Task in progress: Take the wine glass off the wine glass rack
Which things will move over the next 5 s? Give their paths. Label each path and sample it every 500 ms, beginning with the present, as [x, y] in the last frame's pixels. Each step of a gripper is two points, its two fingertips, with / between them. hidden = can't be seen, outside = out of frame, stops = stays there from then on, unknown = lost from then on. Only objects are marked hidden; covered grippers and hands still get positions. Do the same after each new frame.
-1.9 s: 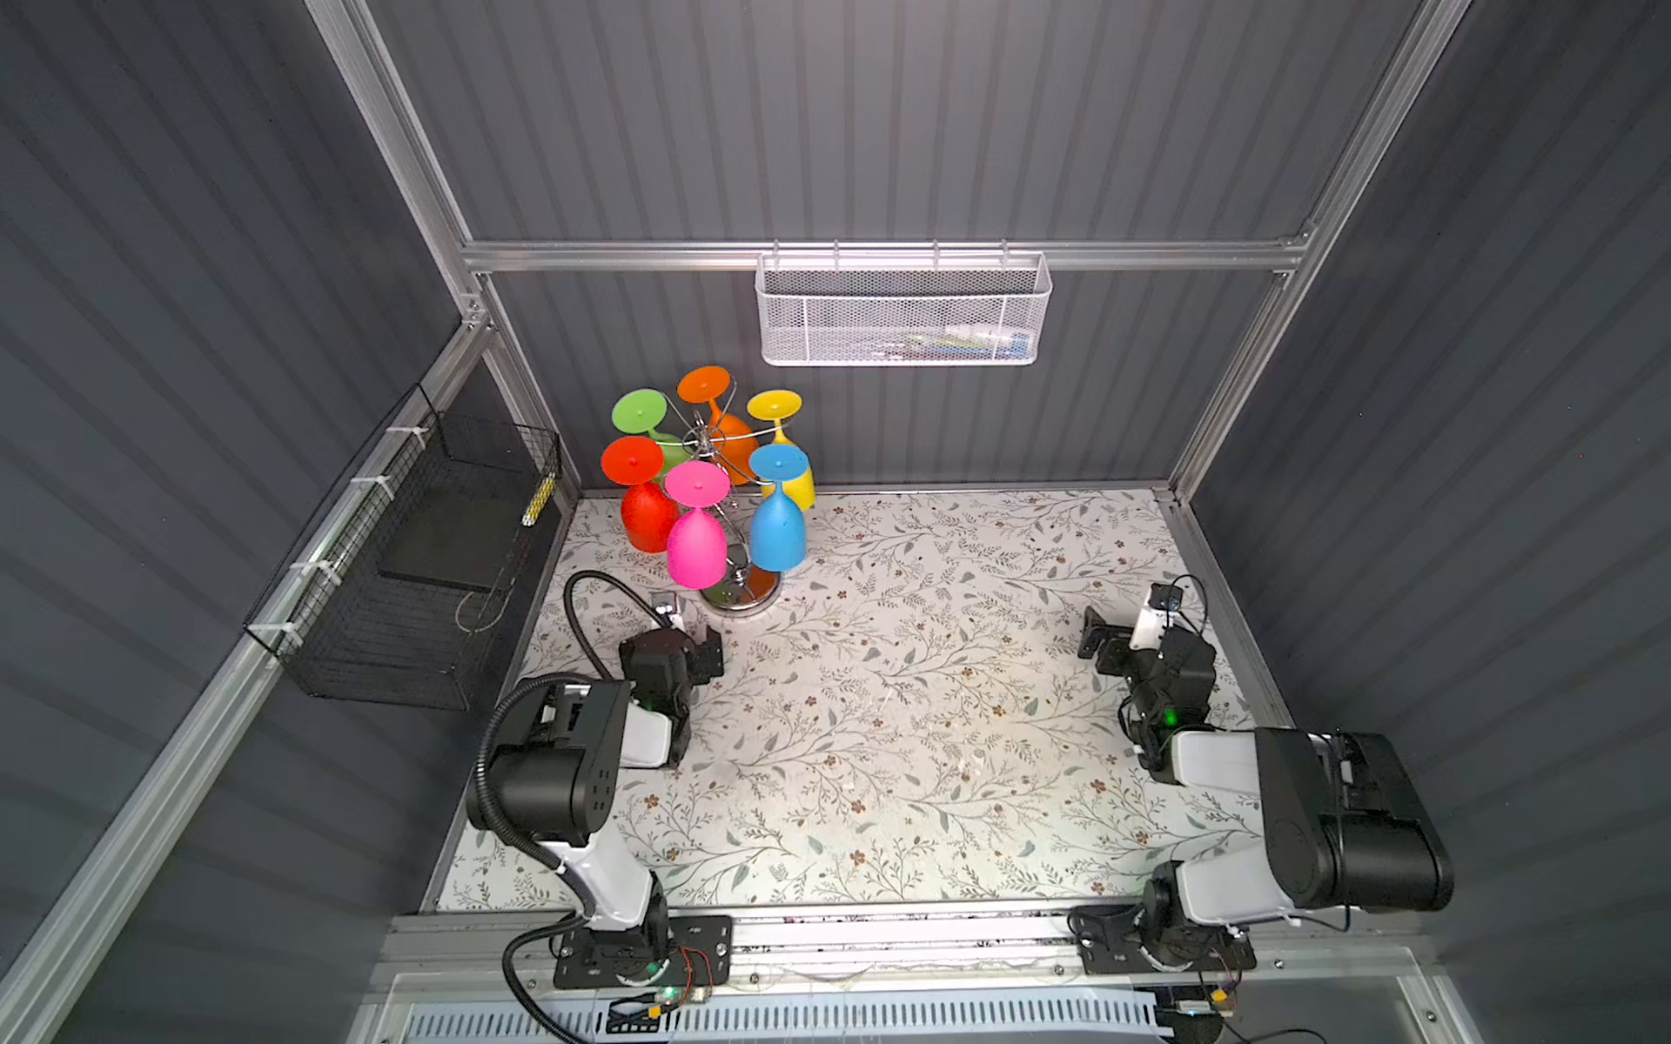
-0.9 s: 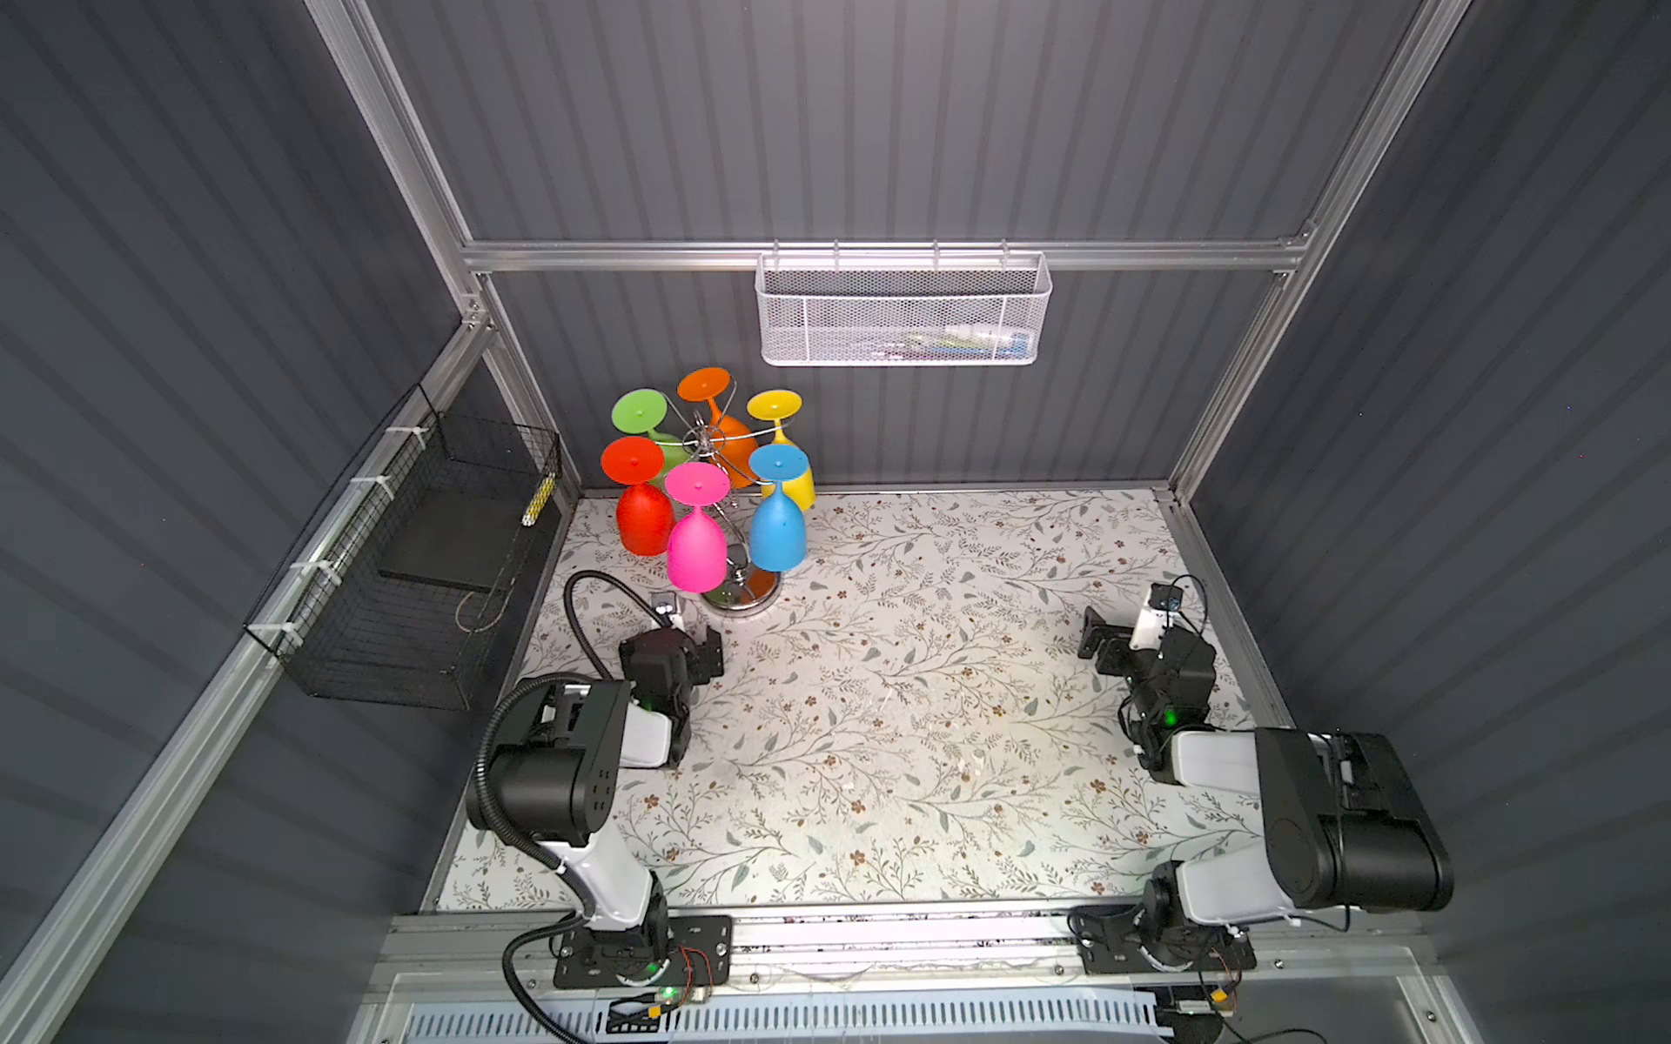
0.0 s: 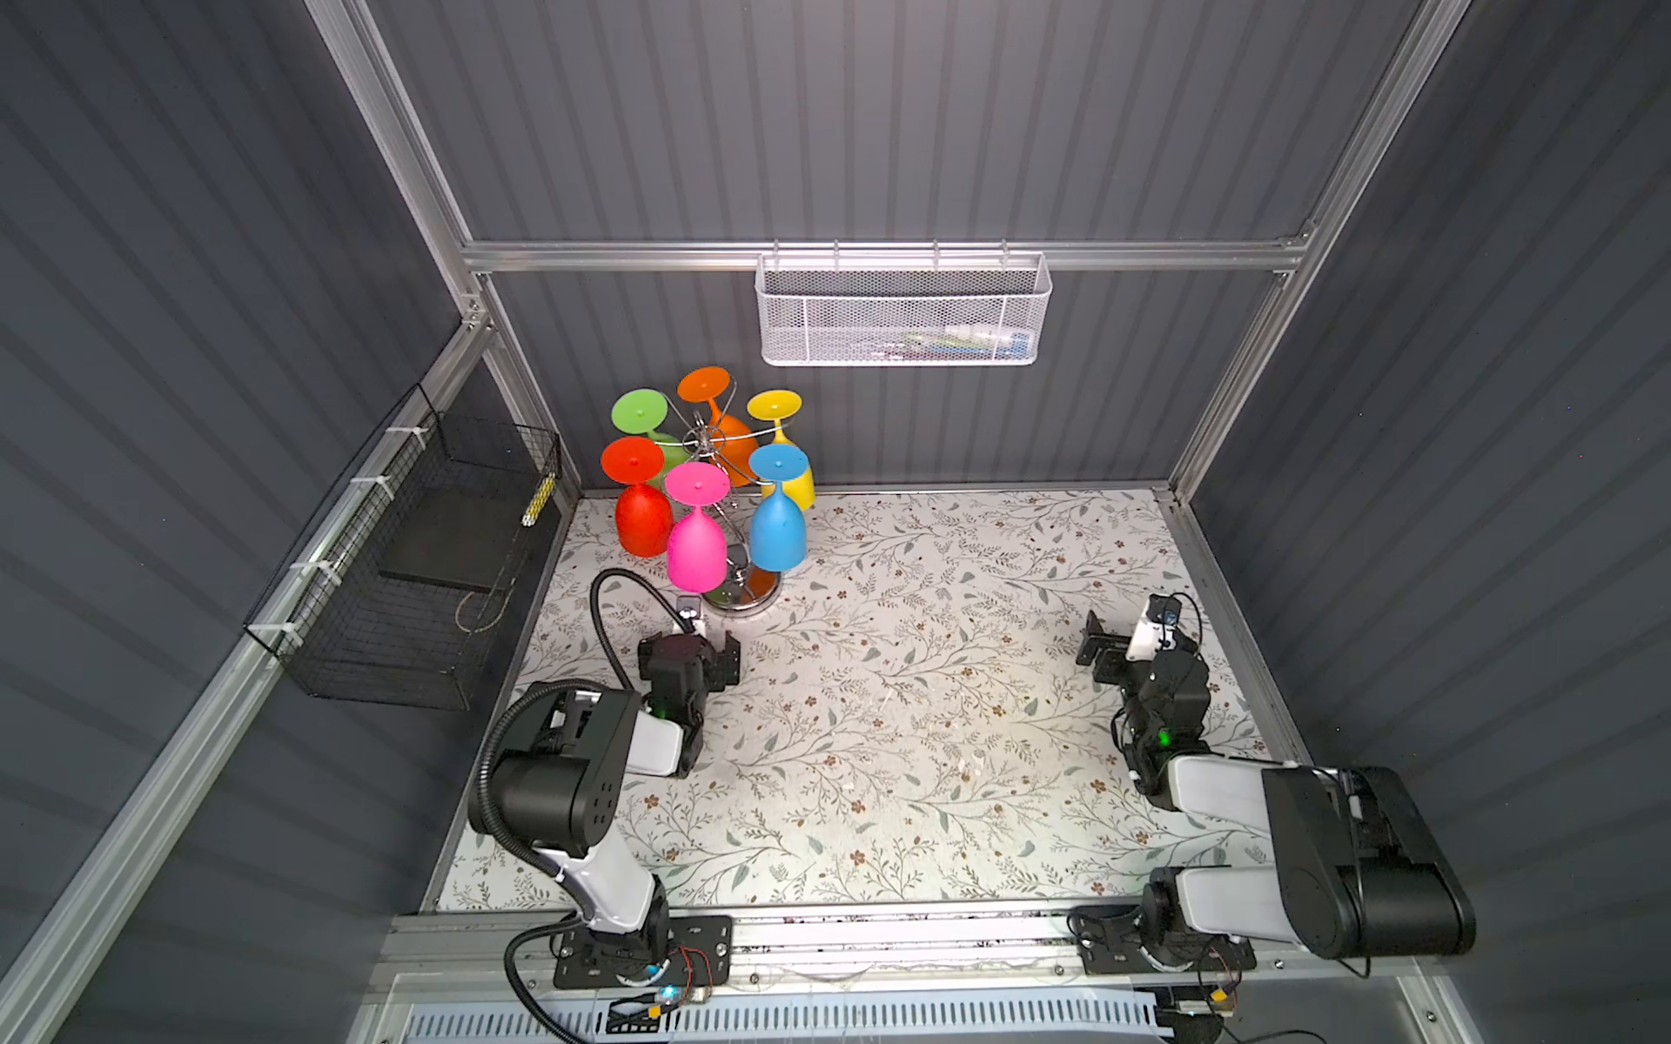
robot's left gripper: [664, 628]/[724, 628] [765, 629]/[816, 663] [838, 549]/[901, 594] [728, 462]/[812, 493] [613, 473]/[697, 480] [641, 483]/[720, 500] stops
robot's right gripper: [1090, 615]/[1157, 623] [1100, 608]/[1174, 619] [1083, 548]/[1156, 560] [940, 485]/[989, 498] [841, 463]/[860, 485] [795, 471]/[806, 491] [788, 467]/[794, 480] [796, 465]/[797, 467] [800, 468]/[801, 470] [792, 474]/[793, 476] [777, 471]/[778, 473]

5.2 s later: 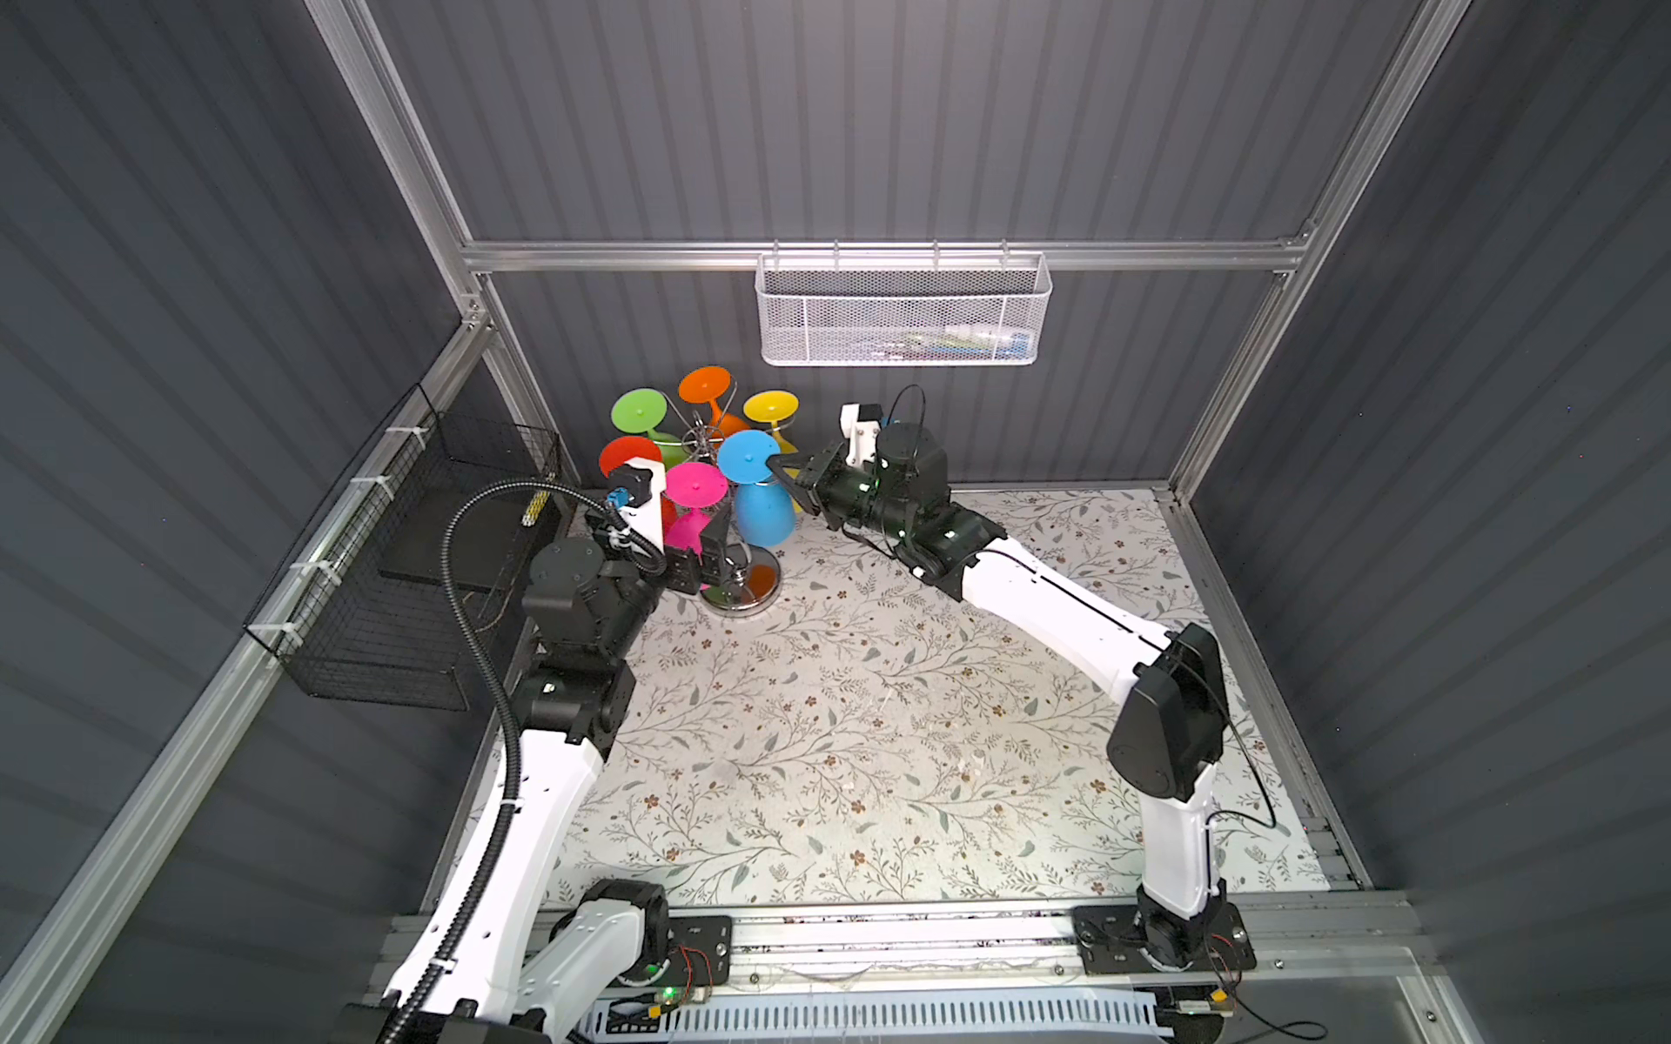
blue wine glass: [760, 493] [765, 486] [773, 467] [809, 475] [864, 501] [893, 598] [888, 603] [862, 600] [829, 613] stops
robot's left gripper: [651, 486]/[727, 506] [652, 486]/[728, 506] [652, 486]/[728, 506] [655, 486]/[731, 507] [691, 487]/[766, 507] [684, 572]/[742, 556] [706, 632]/[745, 600] [736, 660]/[765, 623] [746, 679]/[771, 640] [776, 685]/[789, 664] [771, 681]/[778, 669]
robot's right gripper: [767, 462]/[768, 464] [760, 454]/[761, 456] [780, 435]/[782, 437] [826, 444]/[826, 446] [879, 481]/[880, 482] [894, 610]/[896, 610] [872, 659]/[874, 657] [839, 683]/[841, 680] [808, 697]/[810, 695] stops

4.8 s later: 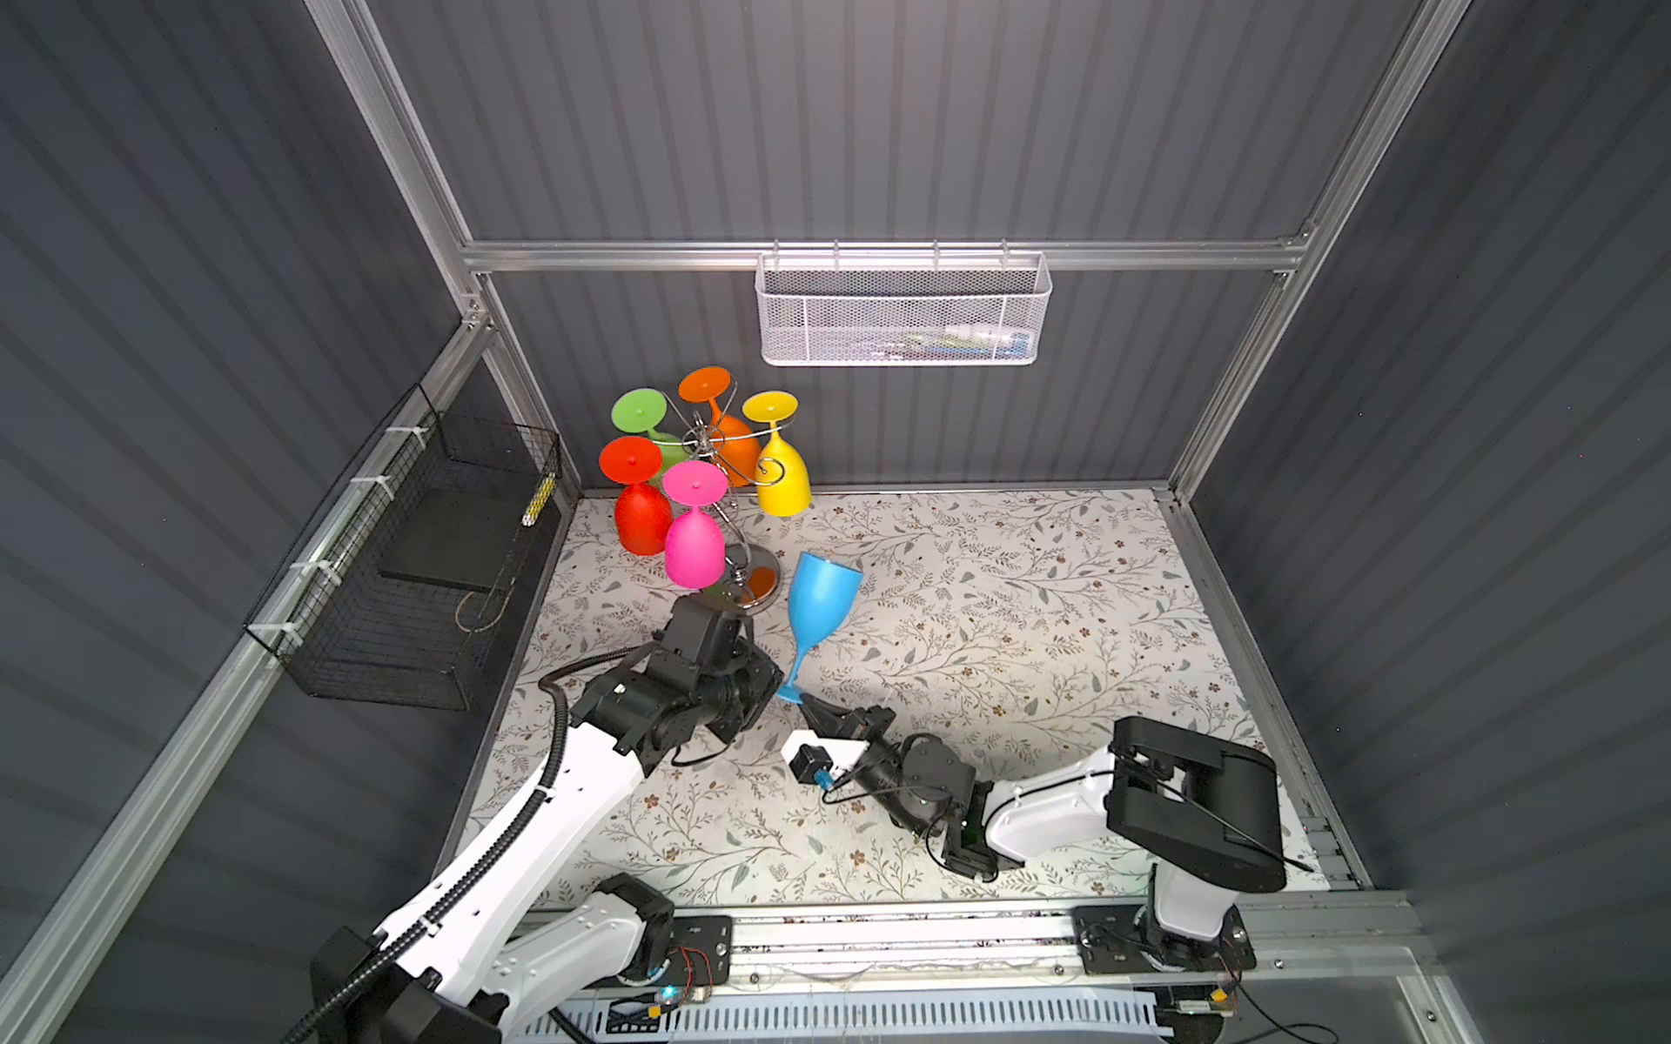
blue wine glass: [817, 616] [830, 619] [835, 629] [841, 624] [843, 621] [845, 618] [847, 615] [849, 613] [851, 611] [937, 556] [1059, 513]
robot's left gripper: [773, 684]/[783, 668] [773, 671]/[774, 669] [771, 672]/[772, 671] [776, 667]/[777, 666] [778, 666]/[778, 665] [783, 656]/[783, 656] [804, 643]/[805, 643] [808, 639]/[808, 639] [804, 648]/[807, 637] [791, 664]/[805, 635] [788, 680]/[813, 651]
robot's right gripper: [798, 699]/[800, 697] [797, 700]/[798, 698] [788, 712]/[803, 689] [806, 722]/[836, 677] [840, 726]/[866, 677] [876, 624]/[909, 594] [850, 601]/[881, 575] [840, 611]/[860, 594] [843, 612]/[845, 610] [924, 548]/[926, 547] [1039, 486]/[1041, 486]

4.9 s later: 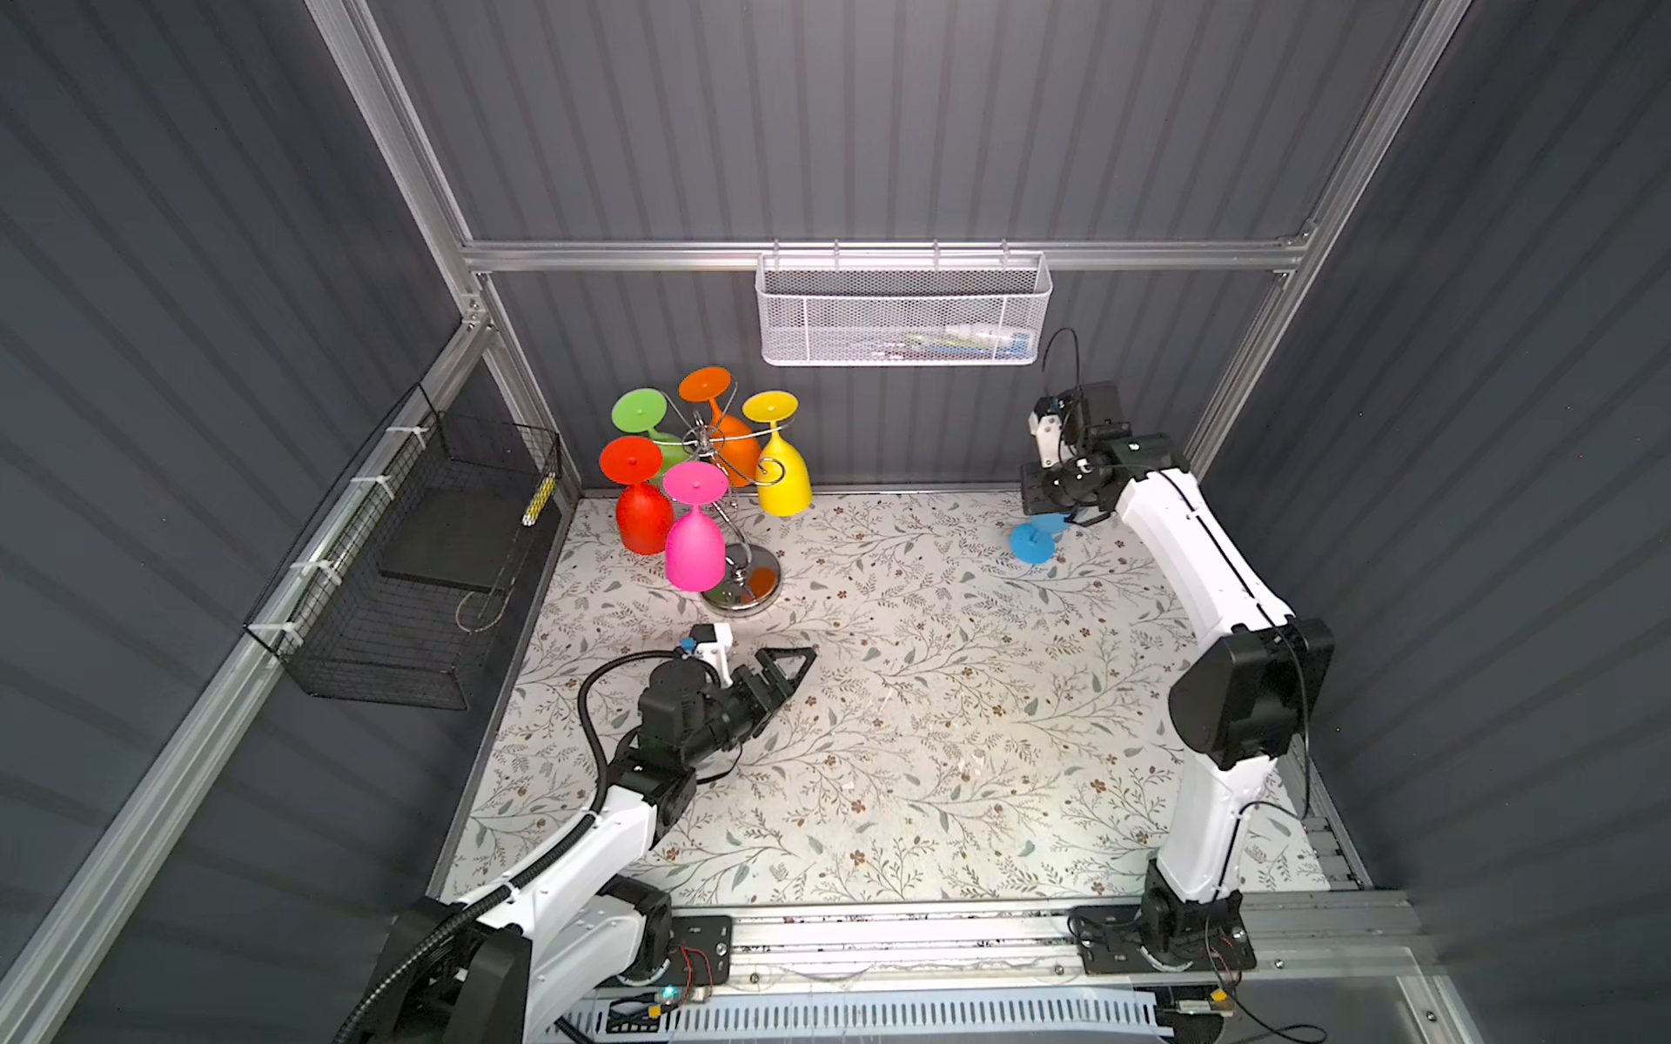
blue wine glass: [1052, 514] [1103, 508] [1129, 513] stops
robot's left gripper: [788, 680]/[812, 651] [793, 684]/[822, 657] [797, 684]/[827, 657] [792, 687]/[824, 660] [760, 696]/[799, 667] [727, 720]/[773, 686] [703, 687]/[761, 660] [669, 612]/[740, 595] [651, 525]/[727, 508] [629, 497]/[688, 464] [667, 490]/[714, 455]
robot's right gripper: [1029, 494]/[1031, 494] [1089, 481]/[1091, 481] [1119, 488]/[1122, 488] [1106, 498]/[1125, 500] [1109, 471]/[1163, 477] [1072, 484]/[1128, 490] [904, 511]/[932, 523] [843, 513]/[856, 537] [795, 514]/[802, 537] [807, 523]/[818, 539] [807, 552]/[824, 557]

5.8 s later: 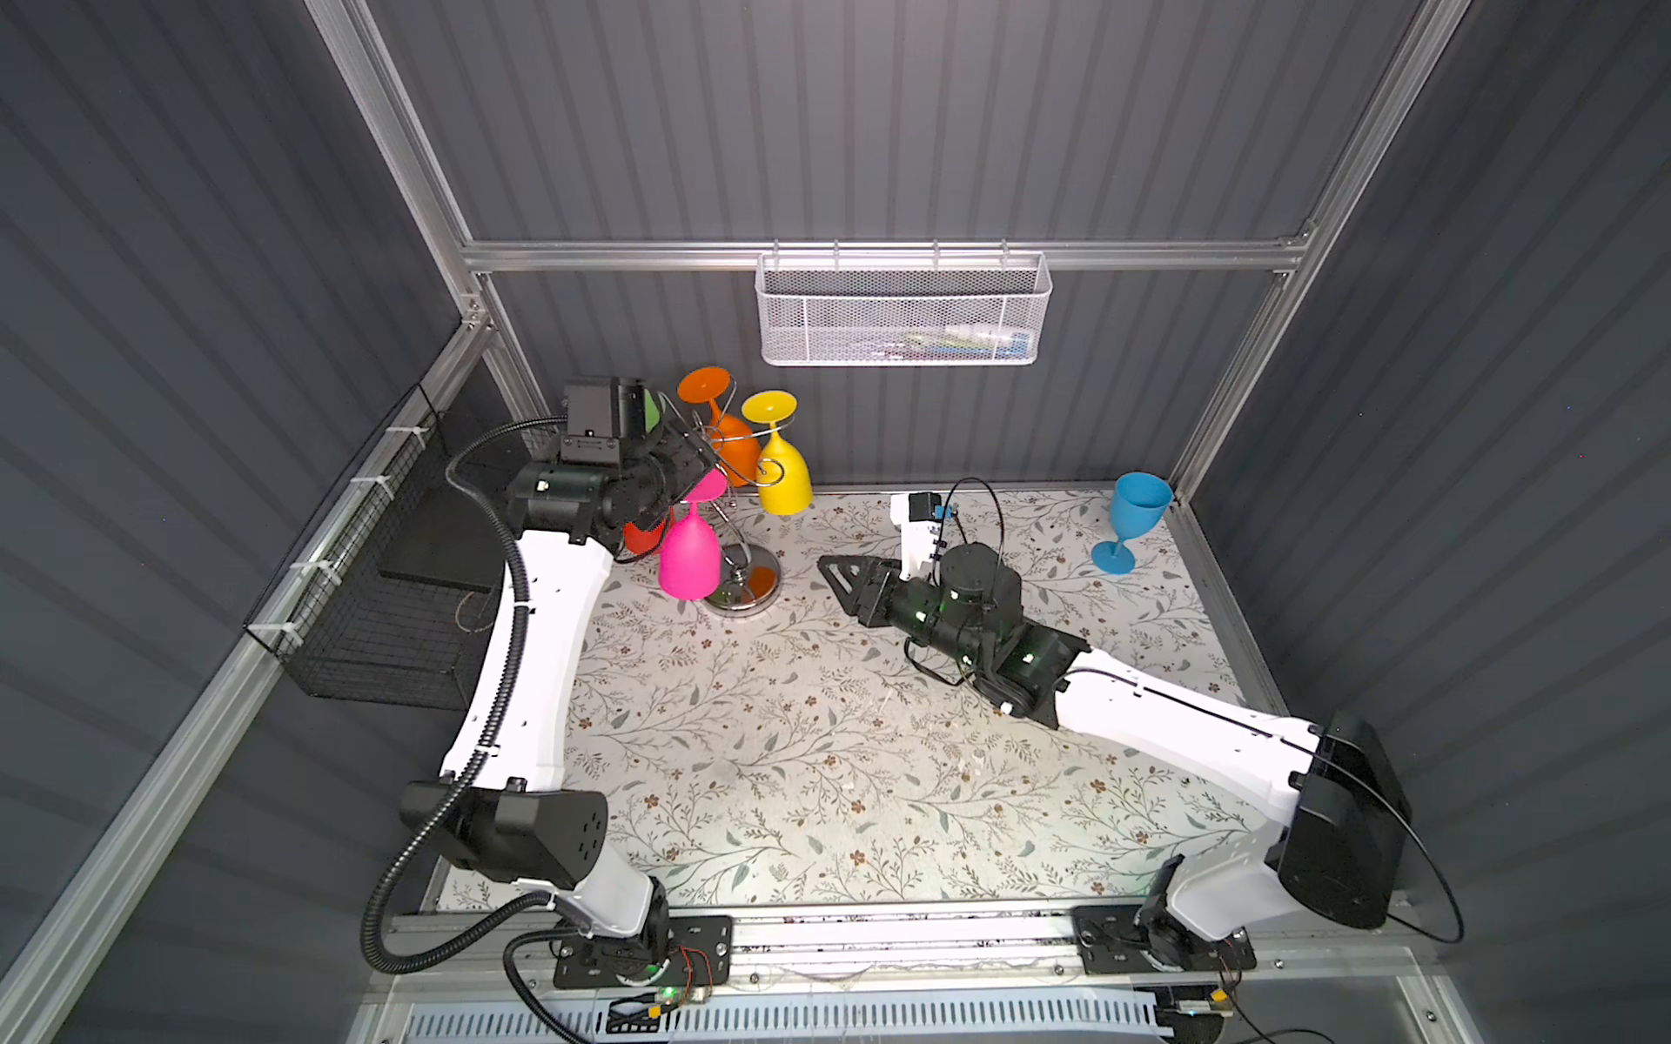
pink wine glass: [692, 543] [684, 543] [679, 543] [674, 543] [666, 543] [658, 532] [658, 508] [675, 495] [695, 508] [708, 544] [781, 603]
robot's left gripper: [668, 485]/[704, 445] [673, 481]/[688, 454] [682, 479]/[683, 478] [679, 482]/[679, 482] [662, 484]/[662, 483] [650, 475]/[650, 474] [646, 453]/[646, 452] [664, 439]/[664, 439] [682, 460]/[682, 459] [689, 501]/[689, 501] [755, 573]/[755, 573]
robot's right gripper: [819, 562]/[838, 563] [823, 563]/[840, 564] [826, 564]/[843, 566] [828, 563]/[845, 564] [828, 566]/[845, 567] [830, 565]/[848, 565] [837, 562]/[855, 562] [838, 564]/[856, 564] [839, 565]/[857, 564] [849, 565]/[868, 565] [927, 547]/[952, 557]

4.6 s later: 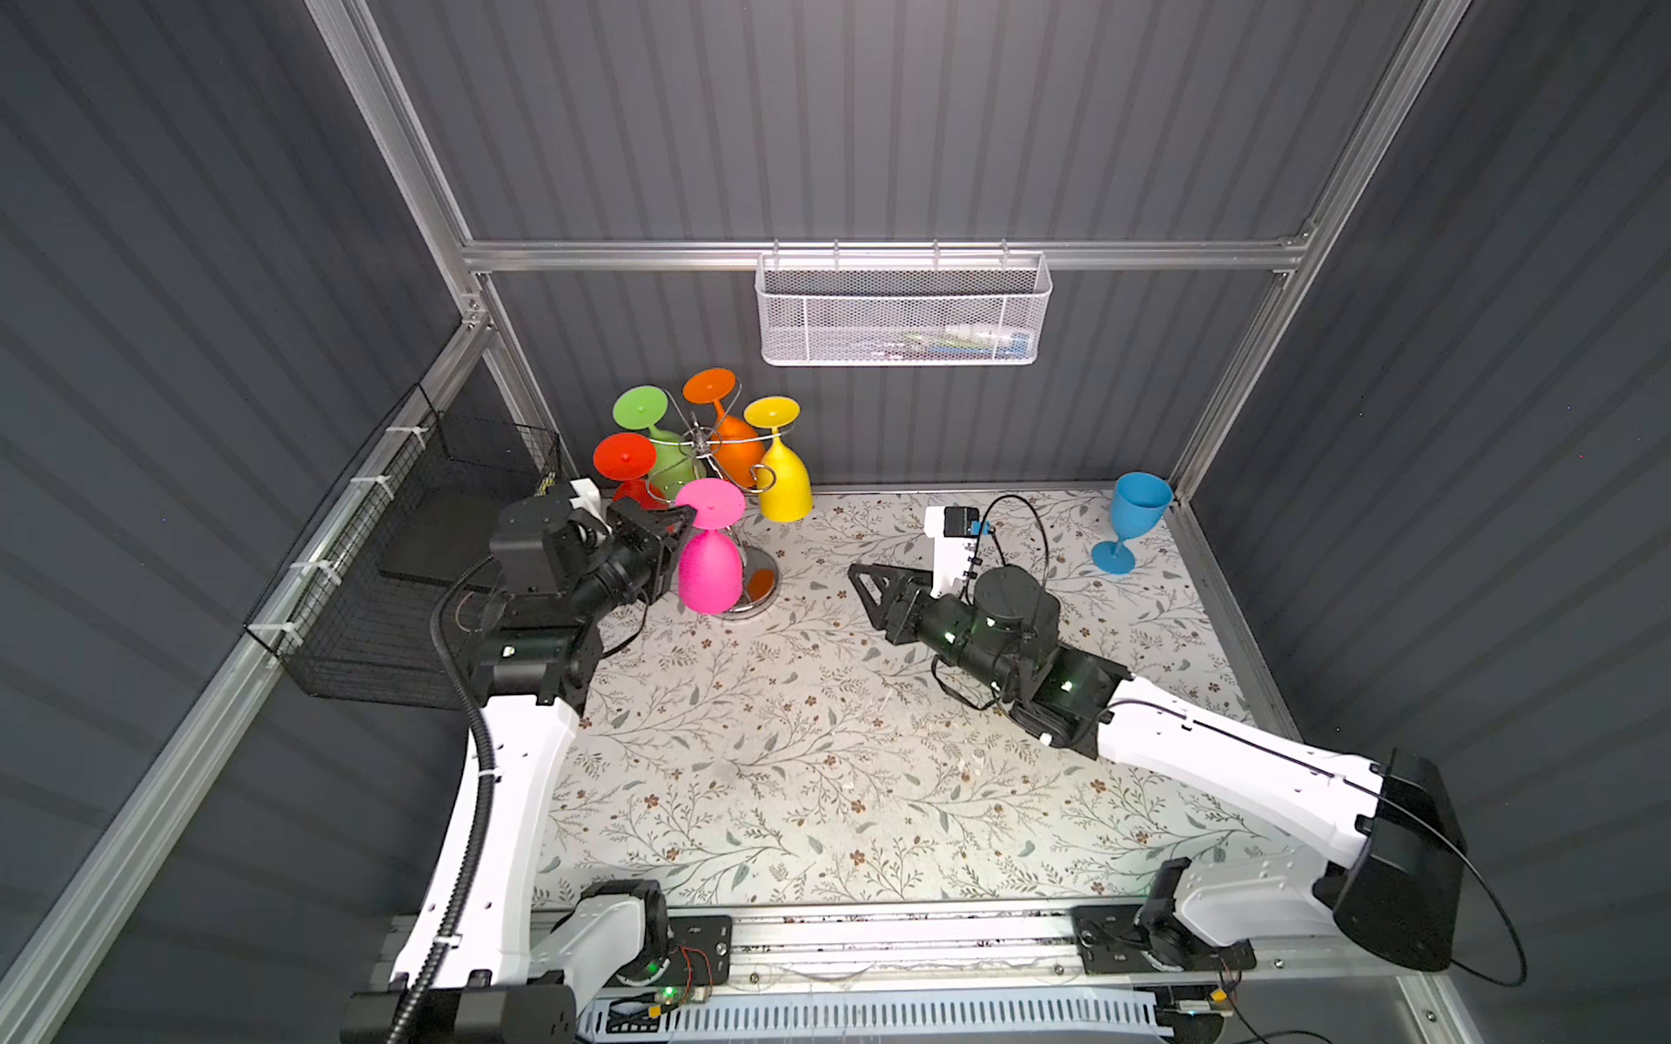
pink wine glass: [710, 551] [799, 616] [902, 635] [957, 613] [982, 597] [999, 596] [1013, 595] [1013, 596] [1023, 587] [1042, 568] [1047, 564]
robot's left gripper: [692, 510]/[692, 510] [792, 594]/[792, 593] [928, 655]/[929, 655] [1005, 664]/[1005, 665] [1026, 662]/[1027, 663] [1044, 669]/[1045, 670] [1044, 672]/[1044, 673] [995, 602]/[1047, 664] [980, 512]/[1044, 554] [1006, 553]/[1056, 579] [1031, 561]/[1037, 564]
robot's right gripper: [851, 569]/[871, 569] [949, 546]/[977, 561] [1022, 565]/[1054, 597] [1043, 613]/[1068, 647] [1039, 644]/[1060, 678] [1049, 655]/[1059, 677] [1055, 661]/[1057, 666] [1060, 658]/[1061, 660] [1067, 642]/[1067, 644] [1083, 610]/[1084, 612] [1079, 604]/[1080, 606]

